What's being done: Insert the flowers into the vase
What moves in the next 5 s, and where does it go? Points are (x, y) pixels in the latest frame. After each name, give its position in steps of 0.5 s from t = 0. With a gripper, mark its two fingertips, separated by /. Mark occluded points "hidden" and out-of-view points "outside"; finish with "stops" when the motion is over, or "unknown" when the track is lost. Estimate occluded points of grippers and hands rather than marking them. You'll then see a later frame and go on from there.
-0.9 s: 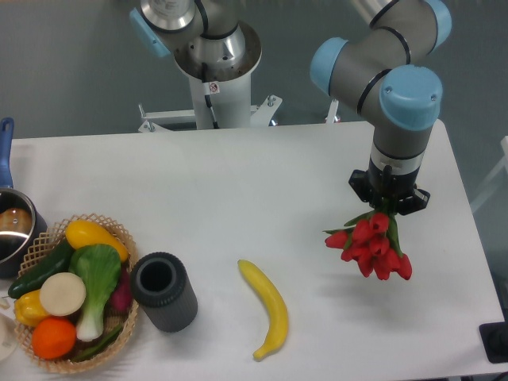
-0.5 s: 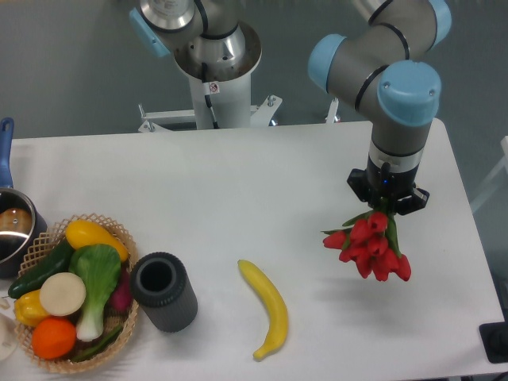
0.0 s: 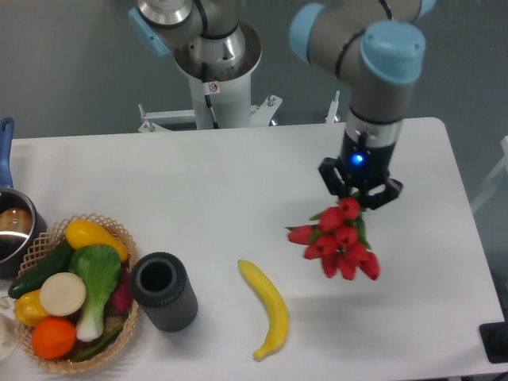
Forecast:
red tulip bouquet: (338, 236) (271, 221) (221, 195) (186, 194) (155, 205) (125, 227) (114, 246) (120, 260) (131, 278) (130, 265) (133, 259)
gripper: (352, 214)/(352, 214) (286, 211)/(286, 211) (217, 204)/(217, 204) (205, 195)/(205, 195) (164, 224)/(164, 224) (135, 238)/(135, 238) (126, 252)/(126, 252) (133, 262)/(128, 255) (150, 283)/(145, 274) (167, 289)/(138, 244) (204, 259)/(169, 220)

